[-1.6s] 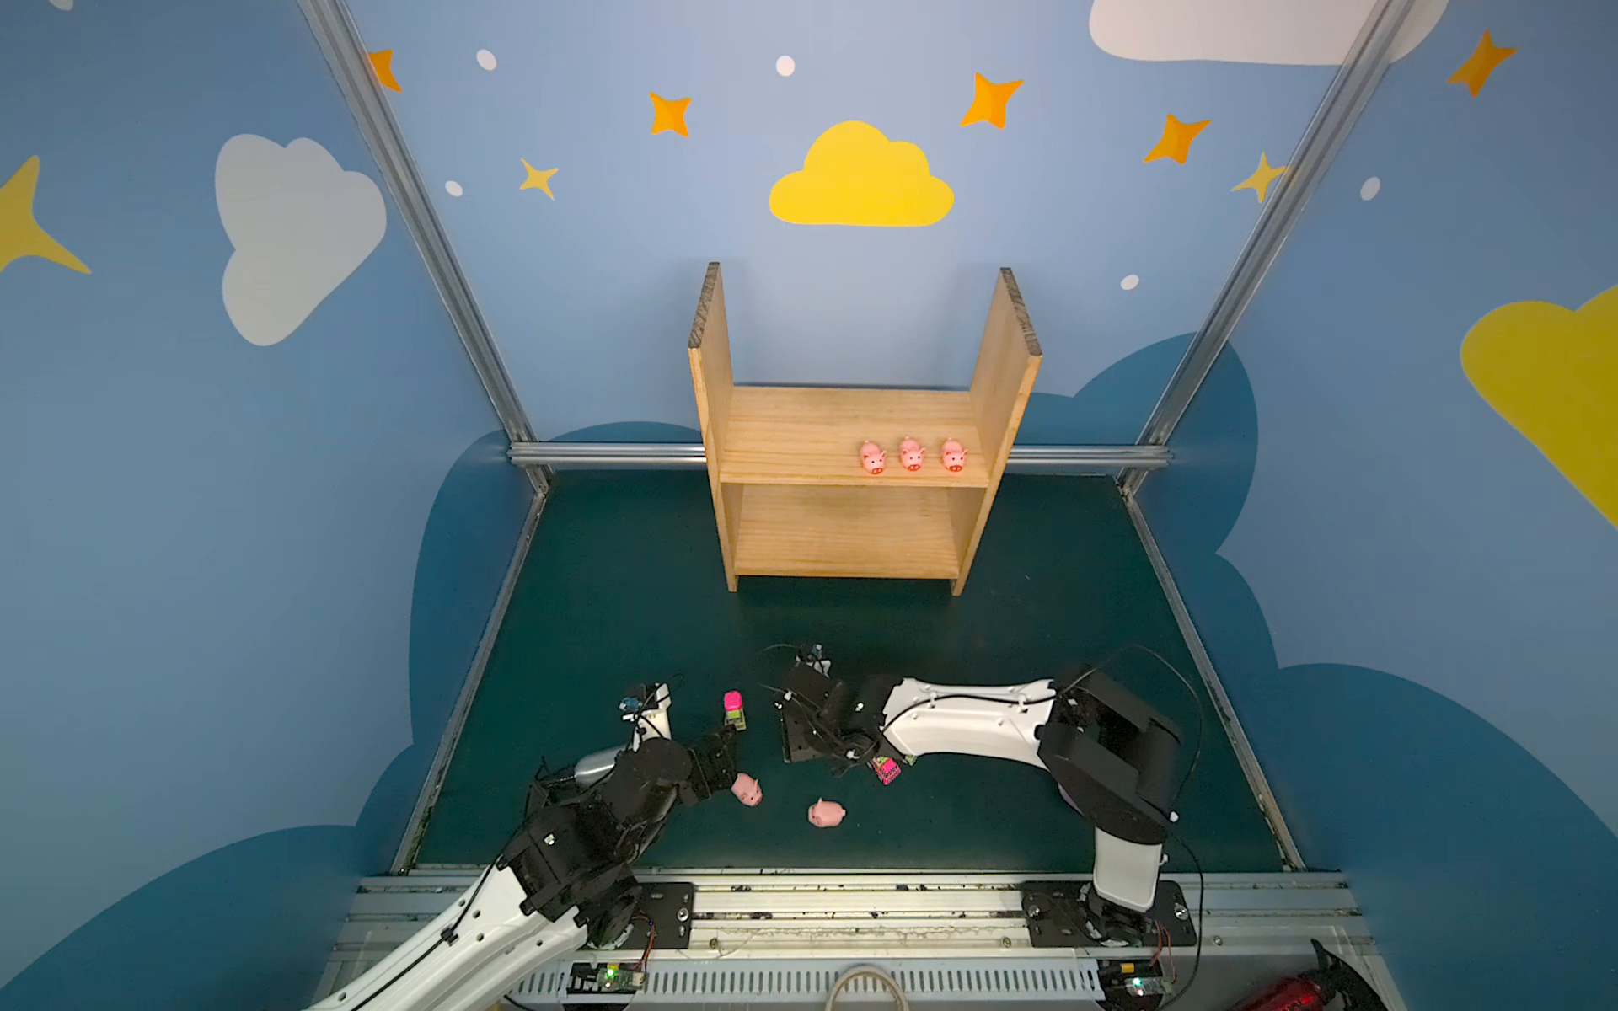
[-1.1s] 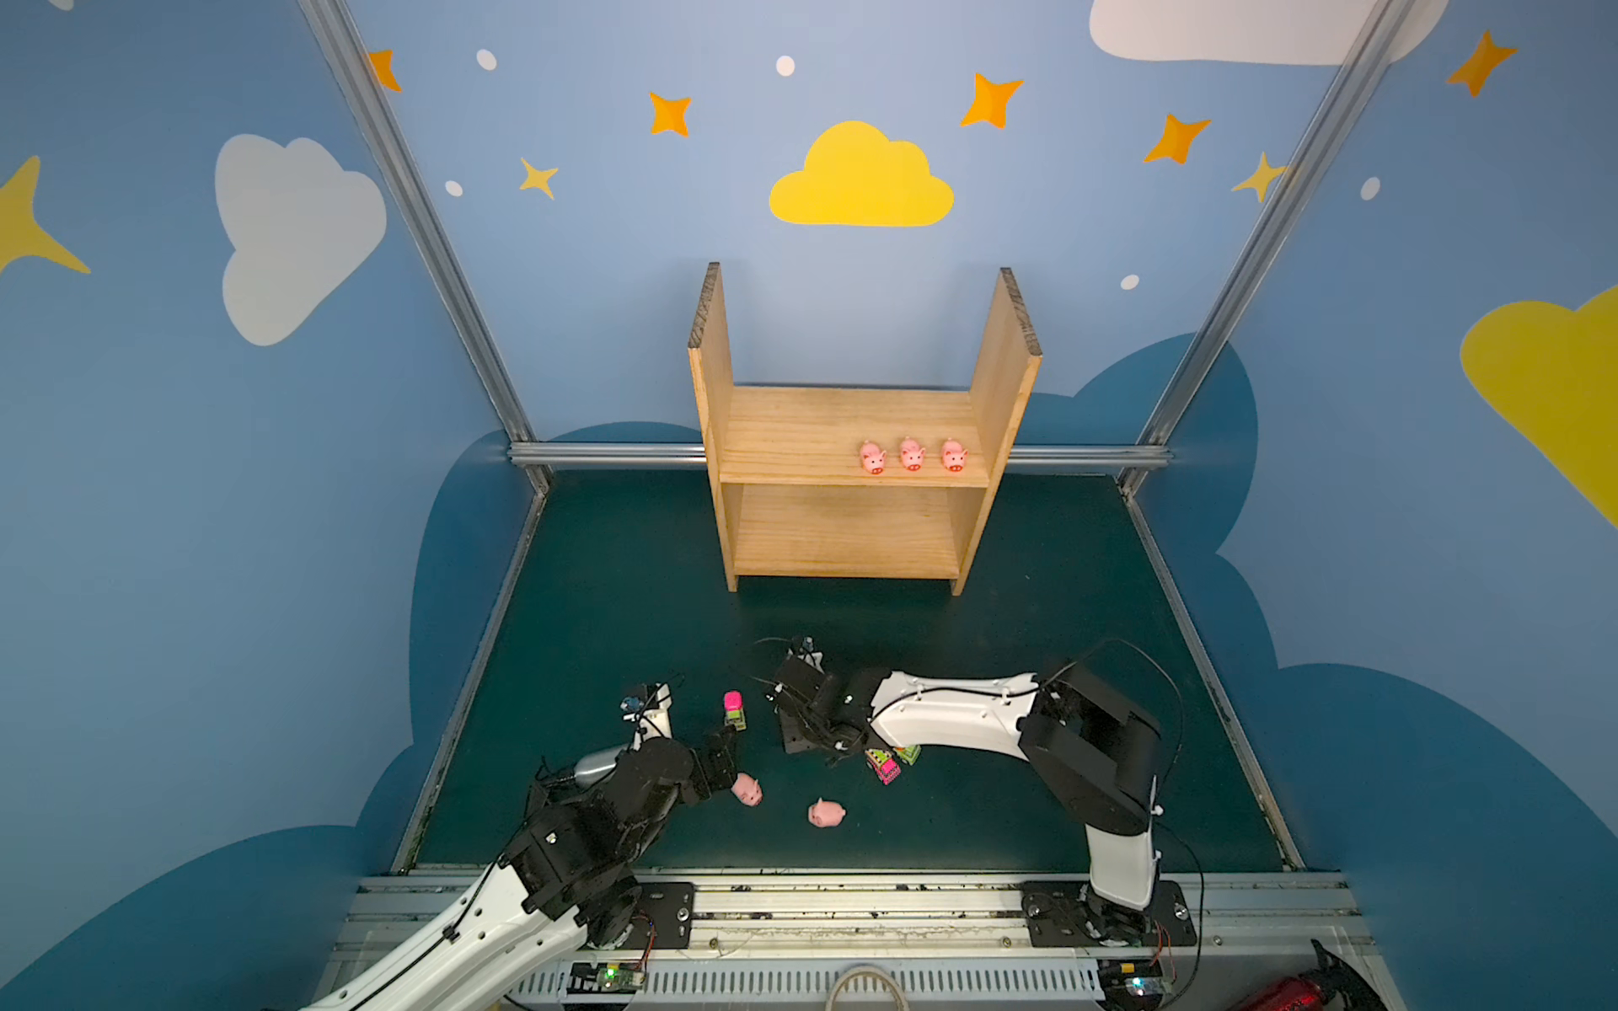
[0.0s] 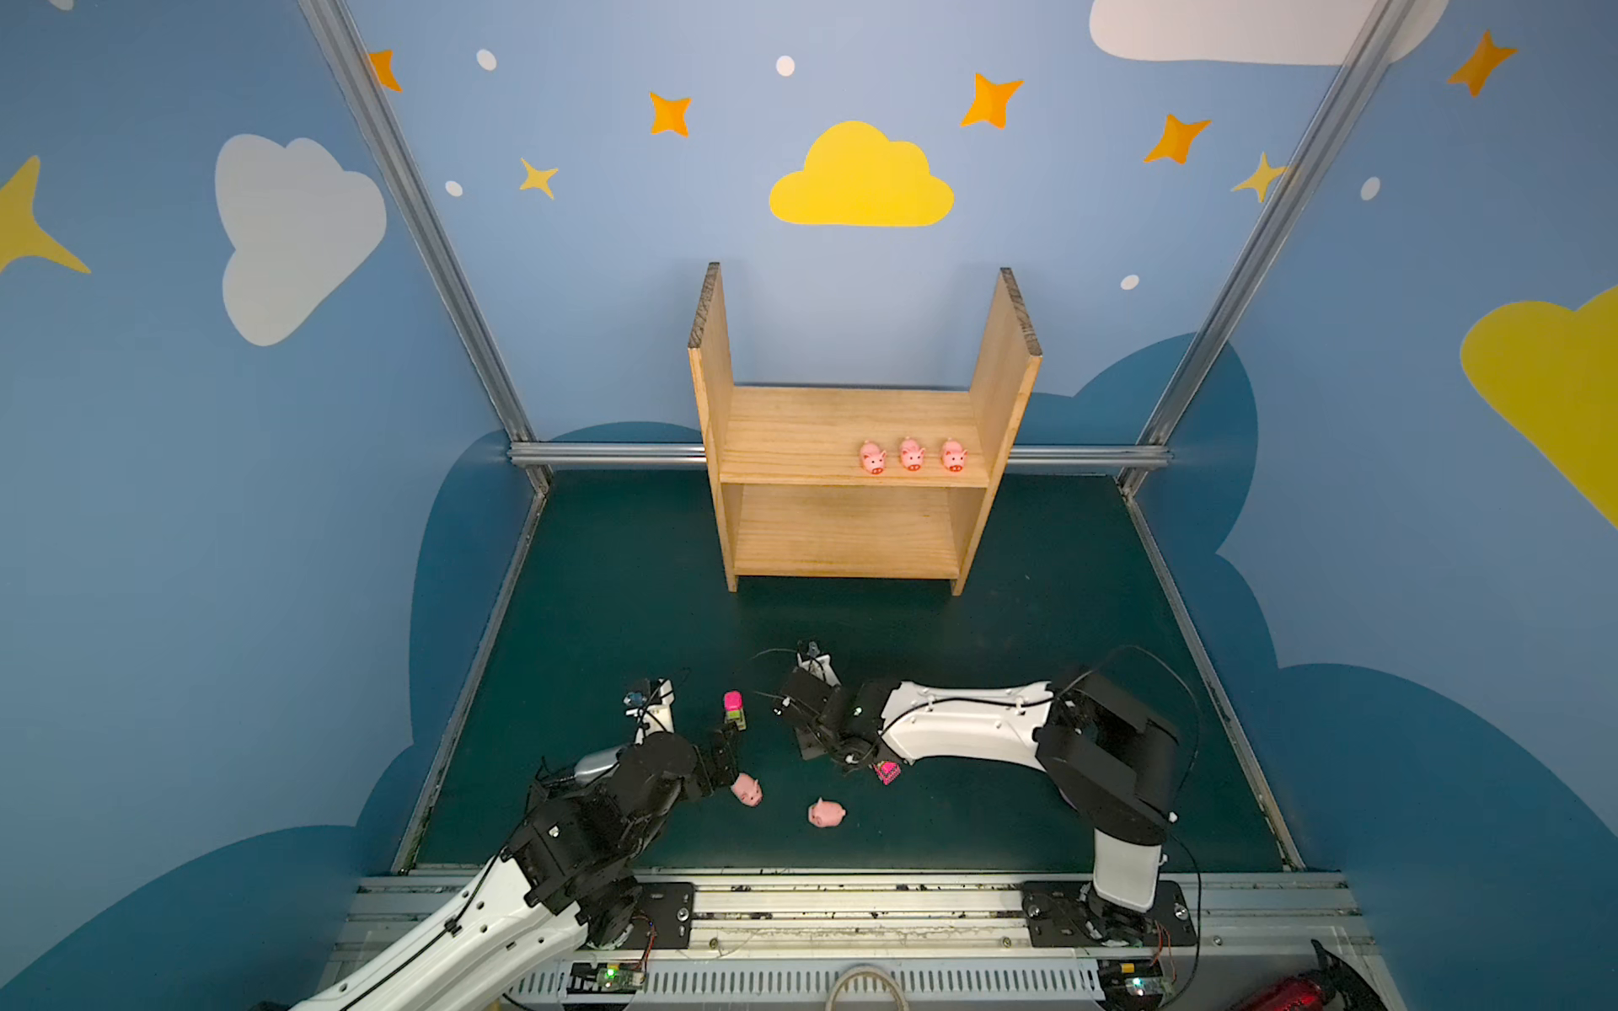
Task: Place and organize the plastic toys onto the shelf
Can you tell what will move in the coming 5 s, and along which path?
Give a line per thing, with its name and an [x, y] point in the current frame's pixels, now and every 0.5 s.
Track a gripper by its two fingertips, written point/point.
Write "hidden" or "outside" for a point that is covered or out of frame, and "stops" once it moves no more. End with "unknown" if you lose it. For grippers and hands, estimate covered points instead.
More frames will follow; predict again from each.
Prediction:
left gripper: [708, 746]/[736, 763] [716, 711]/[748, 728] [726, 679]/[761, 697] [735, 666]/[771, 681] [730, 665]/[768, 680] [717, 677]/[755, 695] [703, 690]/[741, 710] [721, 745]/[751, 770] [723, 758]/[750, 784] stops
right gripper: [799, 743]/[804, 720] [809, 622]/[822, 604] [819, 515]/[840, 500] [829, 469]/[853, 459] [831, 474]/[856, 461] [838, 516]/[864, 492] [844, 559]/[872, 523] [860, 741]/[876, 704] [860, 818]/[866, 780] [850, 858]/[850, 820] [836, 833]/[837, 795]

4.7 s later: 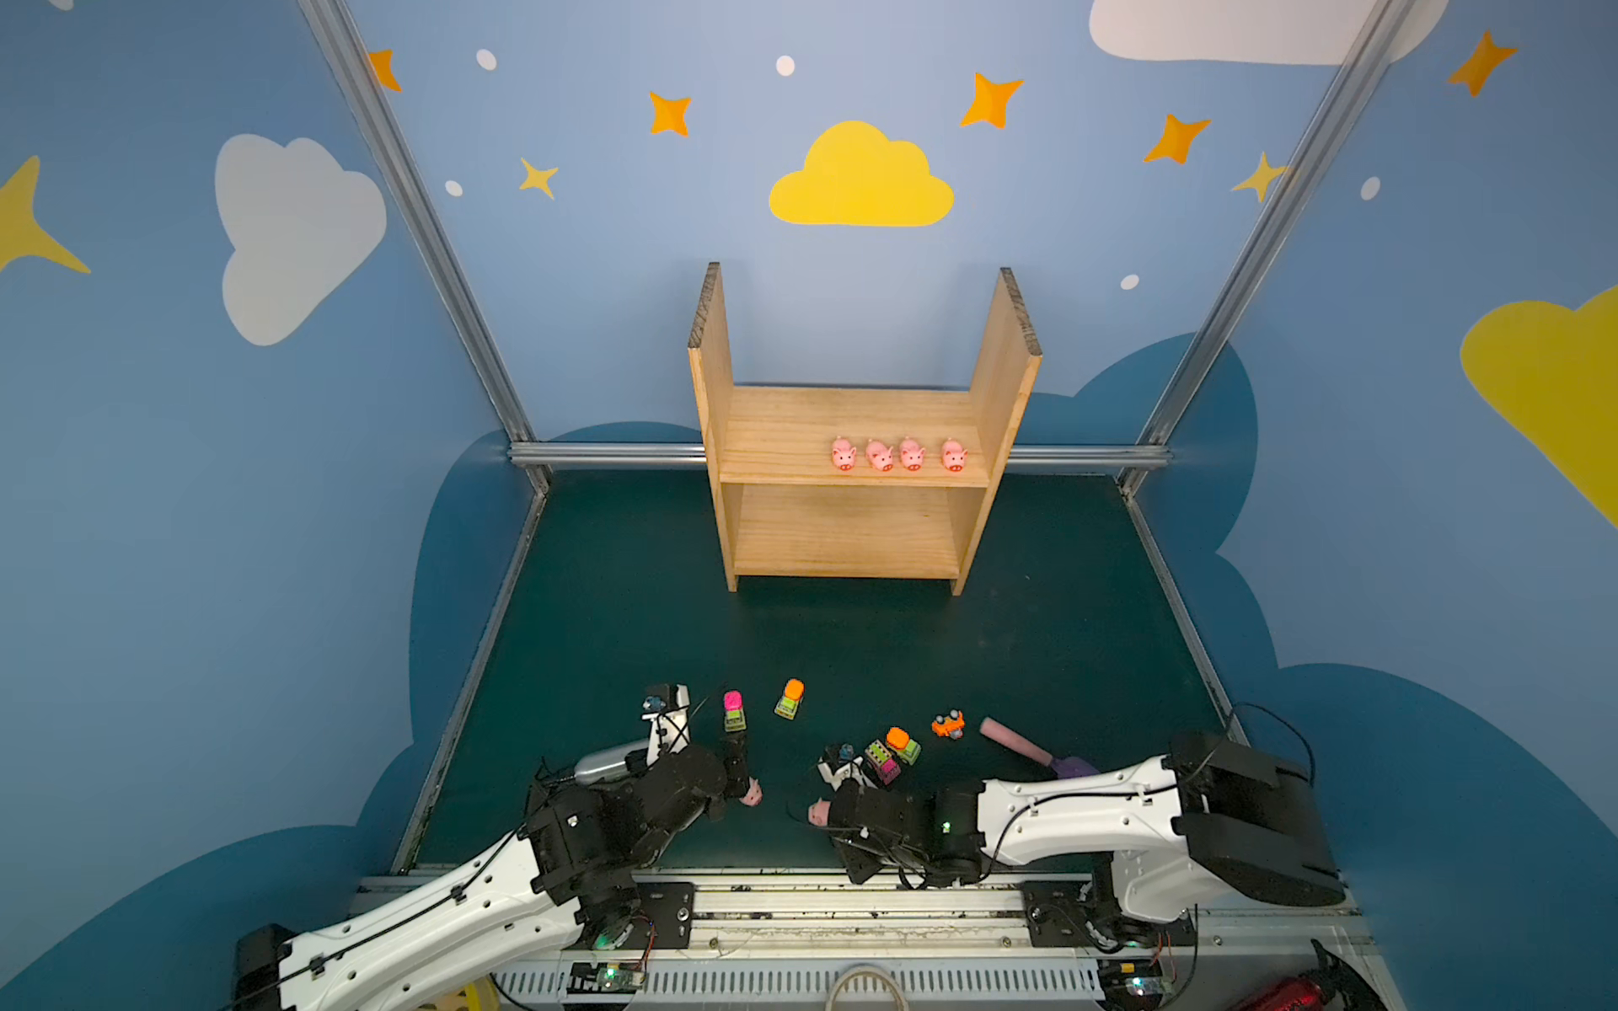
pink toy pig: [824, 814] [817, 791] [814, 778] [806, 773] [806, 773] hidden hidden hidden hidden hidden hidden
left gripper: [720, 761]/[746, 786] [718, 761]/[743, 786] [718, 761]/[743, 786] [718, 761]/[743, 786] [713, 763]/[738, 789] [711, 763]/[736, 789] [708, 763]/[733, 789] [708, 763]/[733, 789] [708, 756]/[734, 781] [707, 720]/[739, 741] [705, 685]/[745, 701]
right gripper: [842, 854]/[842, 816] [832, 819]/[834, 781] [827, 799]/[829, 763] [822, 786]/[822, 751] [812, 799]/[814, 761] [797, 806]/[801, 771] [790, 799]/[795, 772] [791, 796]/[796, 773] [795, 772]/[801, 750] [800, 650]/[813, 631] [805, 527]/[824, 512]

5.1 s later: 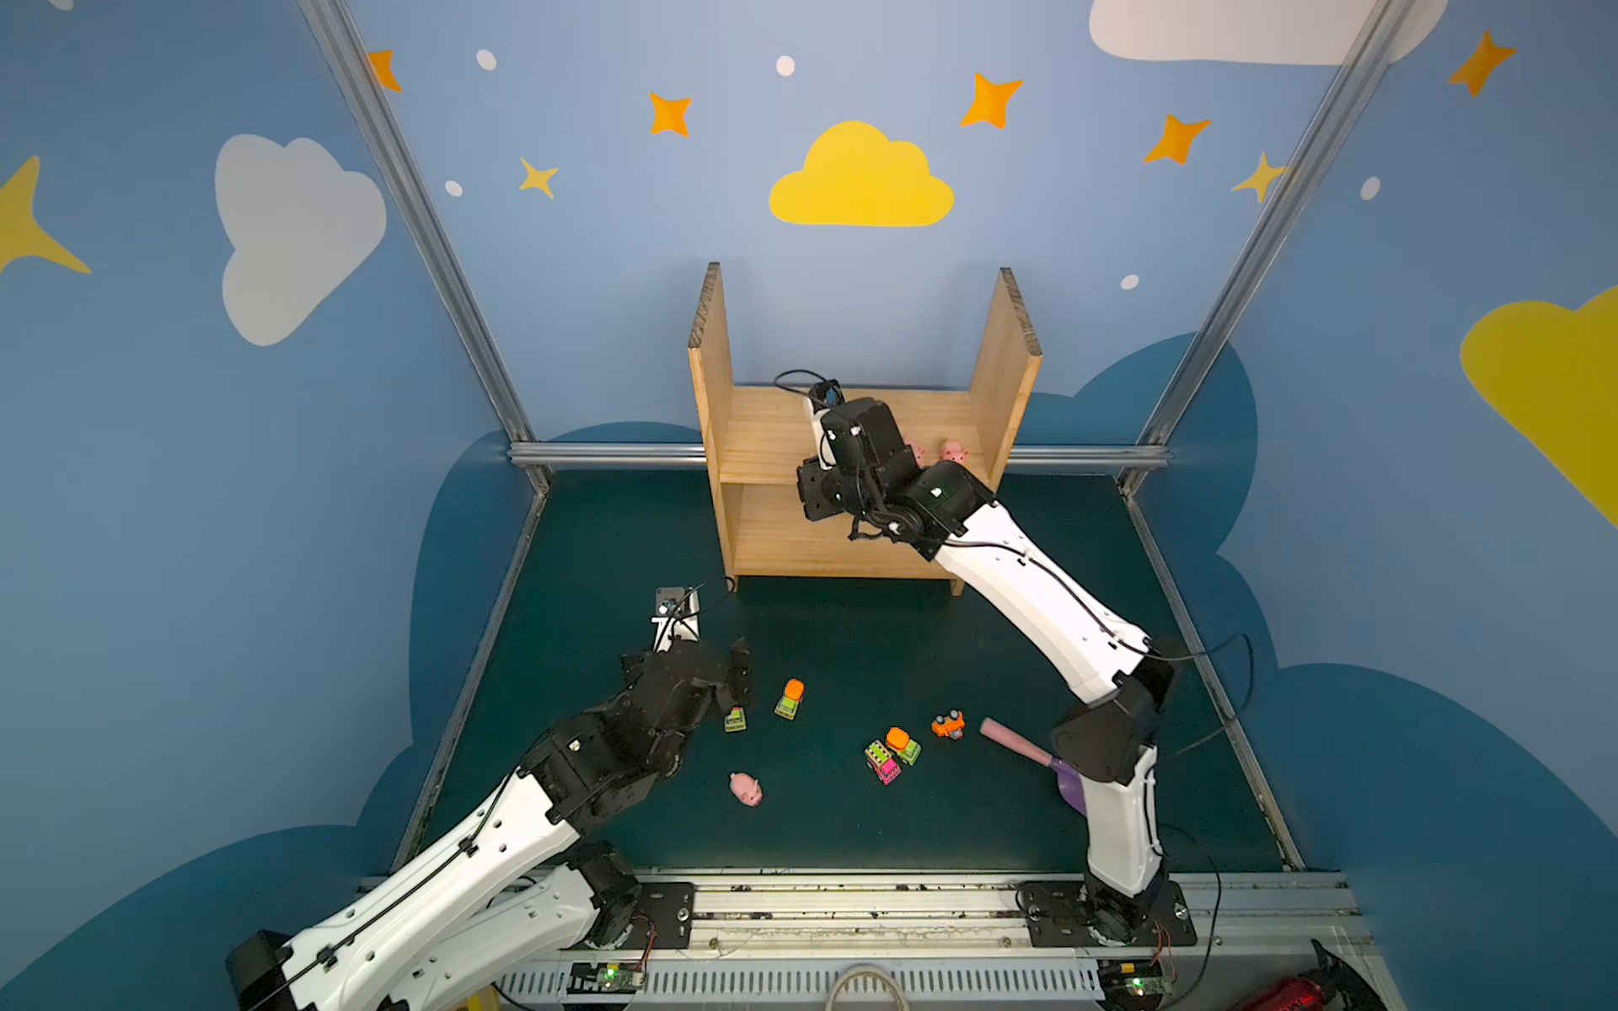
left gripper: [705, 677]/[746, 693] [703, 671]/[744, 686] [701, 667]/[742, 682] [699, 667]/[739, 682] [692, 671]/[733, 687] [686, 682]/[725, 701] [698, 723]/[729, 749] [749, 781]/[757, 826] [766, 776]/[778, 818] [782, 770]/[798, 810] [790, 778]/[806, 817]
right gripper: [806, 503]/[827, 488] [802, 478]/[822, 465] [798, 469]/[818, 456] [792, 469]/[820, 452] [786, 470]/[819, 449] [789, 484]/[823, 459] [833, 568]/[859, 531] [899, 689]/[914, 648] [918, 706]/[929, 666] [938, 723]/[944, 683] [946, 732]/[951, 692]

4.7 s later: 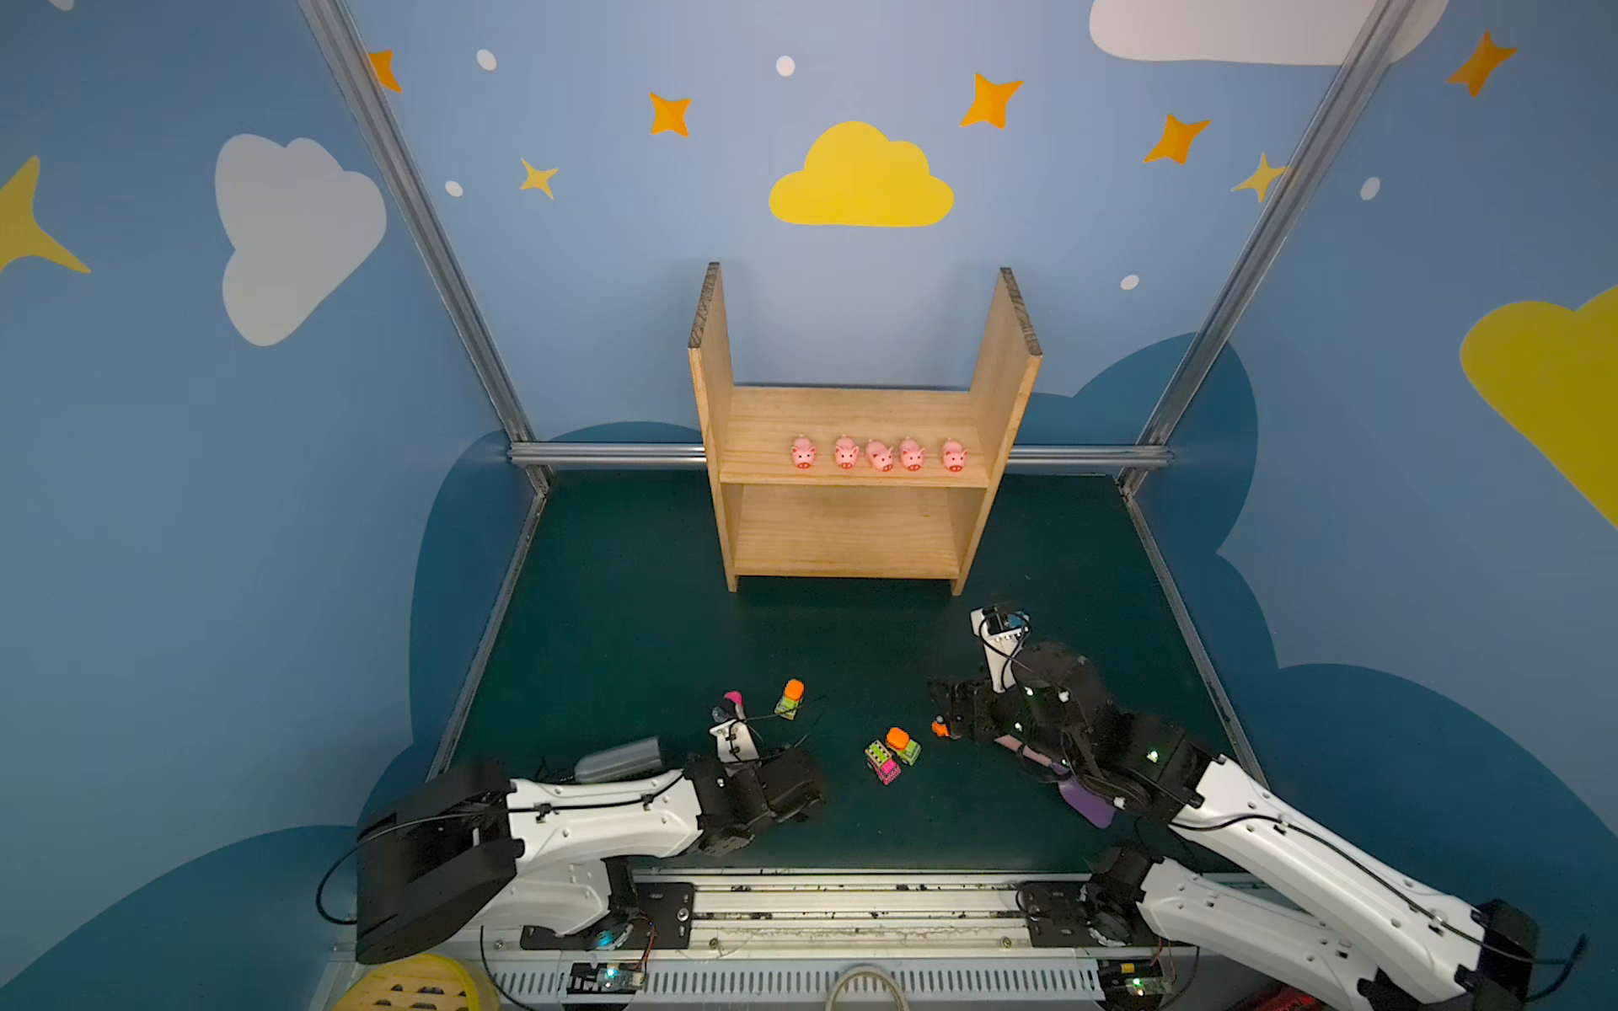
left gripper: [789, 768]/[806, 806] [790, 785]/[806, 825] [791, 801]/[806, 840] [803, 805]/[813, 831] [825, 802]/[831, 822] [841, 771]/[848, 791] [817, 656]/[832, 671] [780, 520]/[803, 529] [767, 459]/[790, 465] [759, 452]/[782, 457] [754, 452]/[779, 457]
right gripper: [946, 730]/[951, 690] [946, 733]/[951, 693] [946, 736]/[951, 695] [950, 738]/[955, 698] [957, 741]/[962, 700] [960, 737]/[965, 697] [964, 705]/[970, 662] [963, 660]/[968, 614] [959, 631]/[964, 585] [965, 620]/[970, 574] [967, 615]/[972, 570]

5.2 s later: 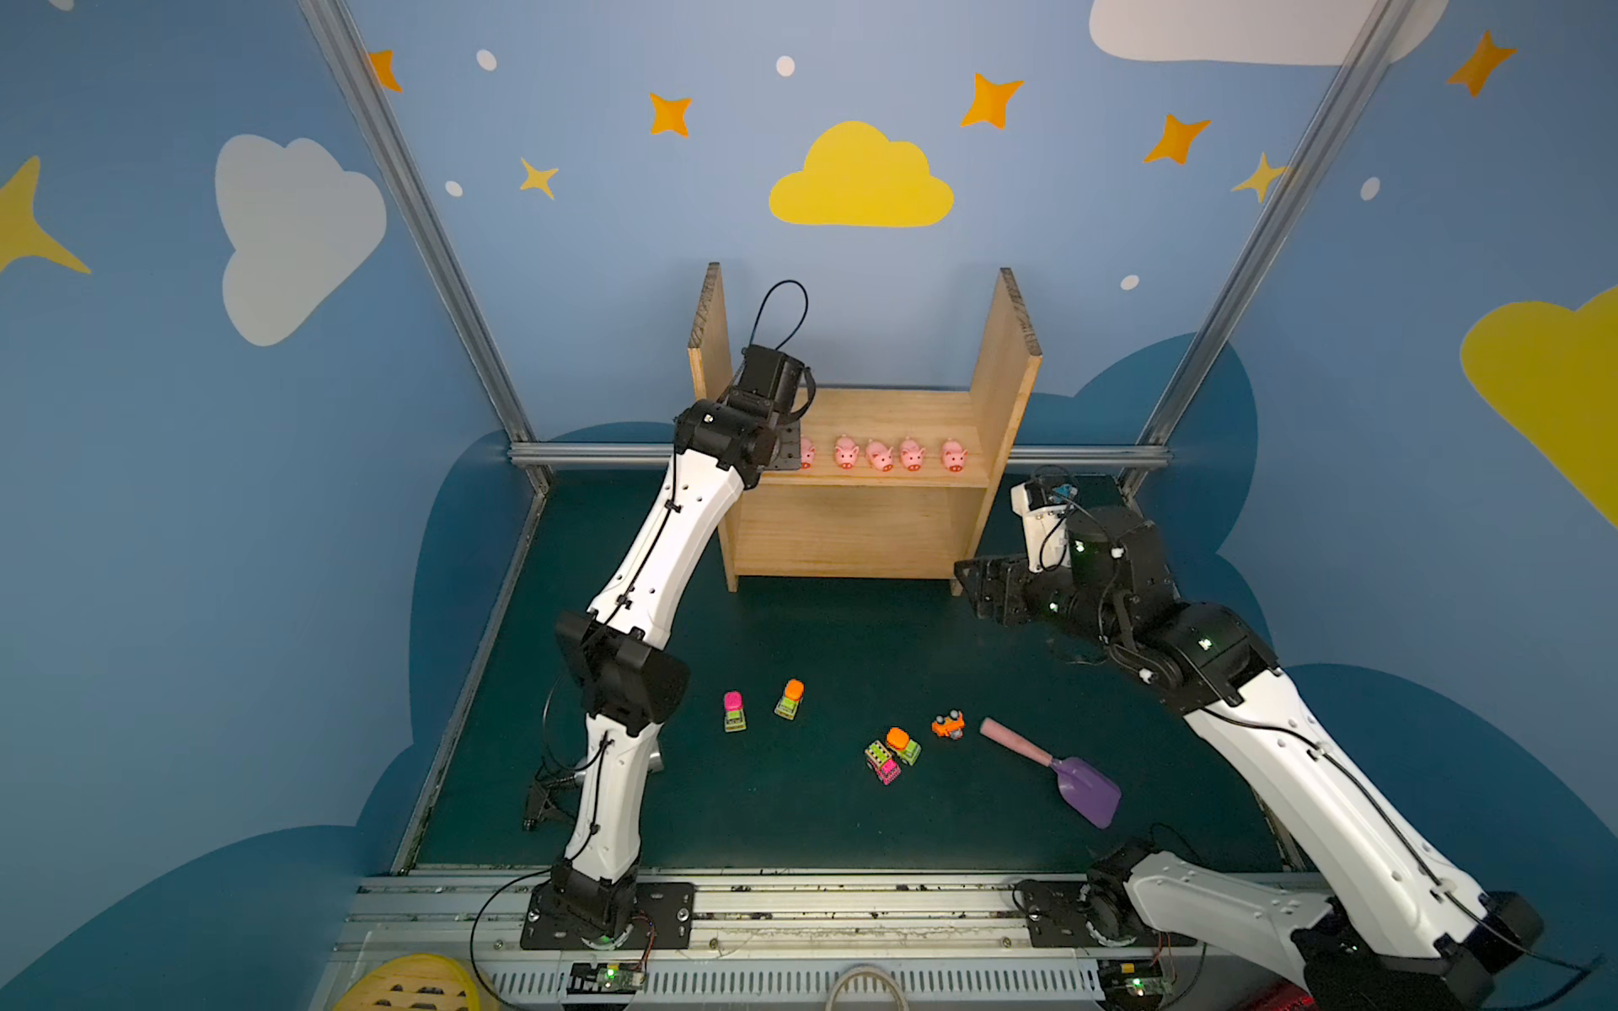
left gripper: [753, 452]/[779, 457] [746, 448]/[793, 456] [739, 451]/[786, 458] [713, 500]/[766, 505] [698, 612]/[746, 622] [708, 700]/[746, 720] [722, 723]/[753, 746] [736, 746]/[761, 771] [761, 725]/[790, 752] [762, 718]/[792, 746] [753, 713]/[783, 741]
right gripper: [968, 614]/[973, 569] [976, 614]/[981, 566] [981, 622]/[986, 574] [971, 650]/[976, 602] [941, 695]/[946, 650] [925, 728]/[930, 685] [929, 739]/[934, 698] [933, 751]/[938, 710] [948, 759]/[953, 719] stops

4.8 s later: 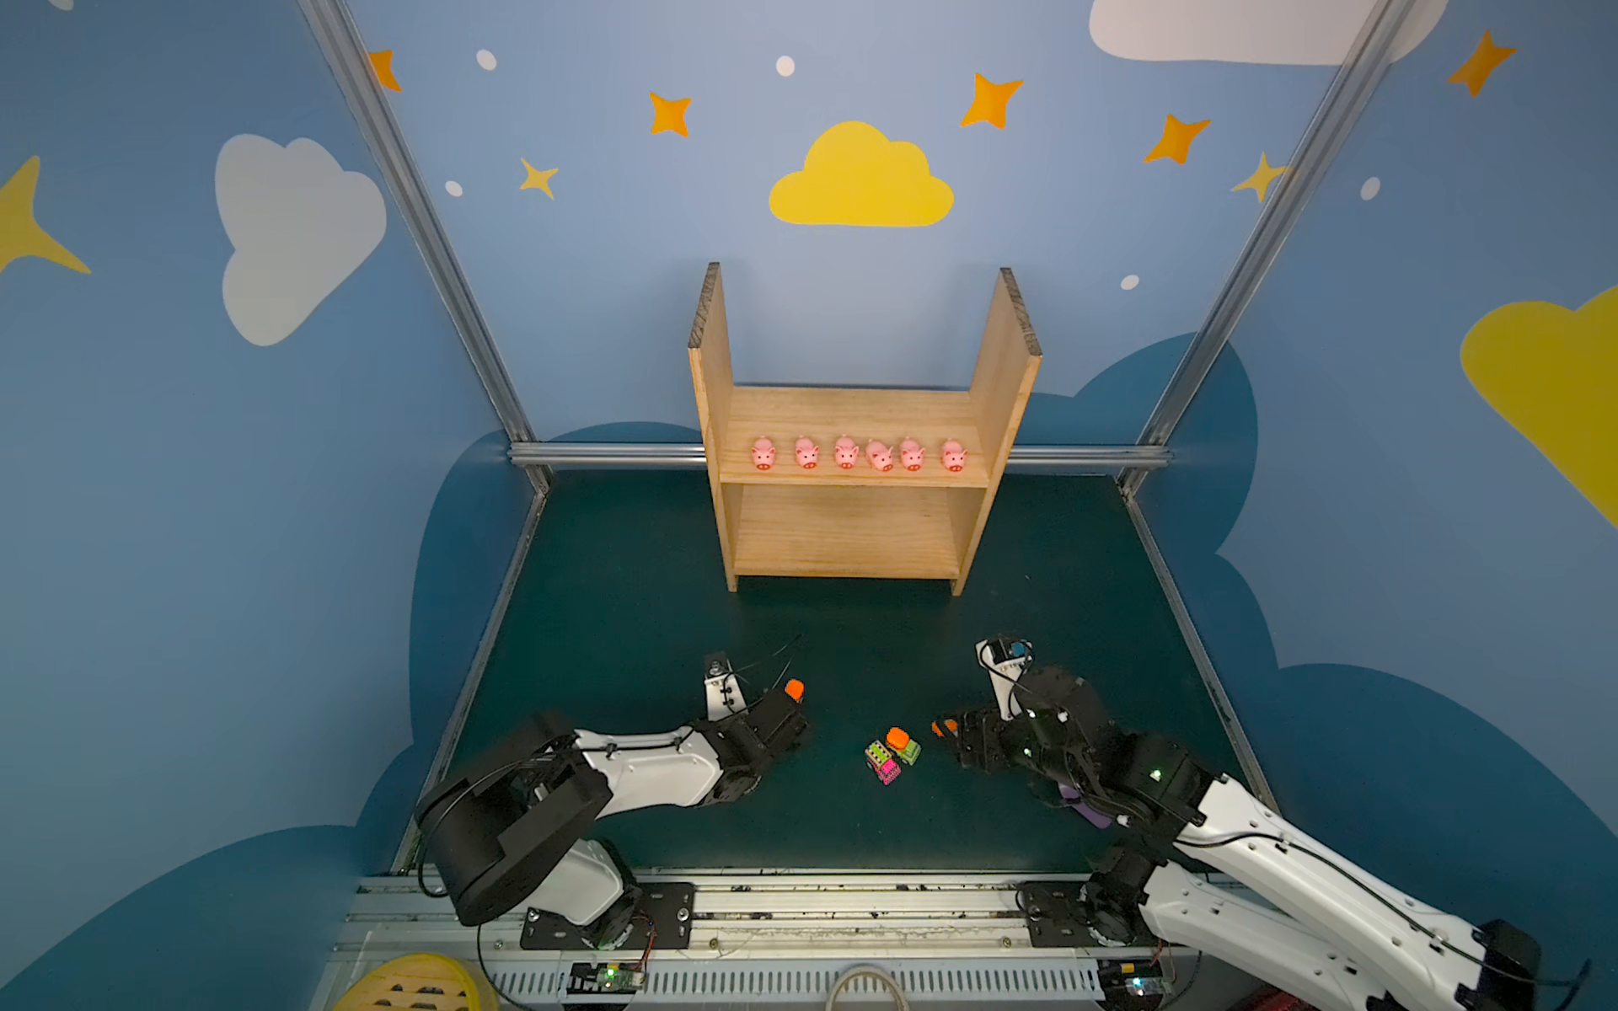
left gripper: [756, 715]/[786, 743] [748, 710]/[779, 738] [748, 712]/[774, 735] [748, 714]/[769, 732] [748, 715]/[766, 730] [748, 715]/[766, 730] [758, 690]/[776, 704] [773, 646]/[791, 658] [781, 596]/[798, 606] [777, 571]/[795, 579] [766, 554]/[784, 561]

